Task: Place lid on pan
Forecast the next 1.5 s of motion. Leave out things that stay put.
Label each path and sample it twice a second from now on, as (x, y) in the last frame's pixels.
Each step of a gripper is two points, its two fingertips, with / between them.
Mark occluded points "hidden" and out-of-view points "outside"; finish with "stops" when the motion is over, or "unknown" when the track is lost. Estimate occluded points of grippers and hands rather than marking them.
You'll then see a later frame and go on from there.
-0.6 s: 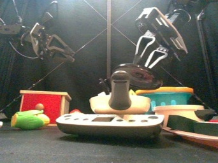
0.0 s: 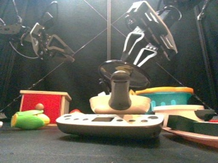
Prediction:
round glass lid with black rim: (124, 75) (126, 82) (120, 86) (120, 91)
right gripper: (121, 65)/(130, 69) (121, 73)/(129, 75) (116, 77)/(123, 78) (118, 81)/(125, 83)

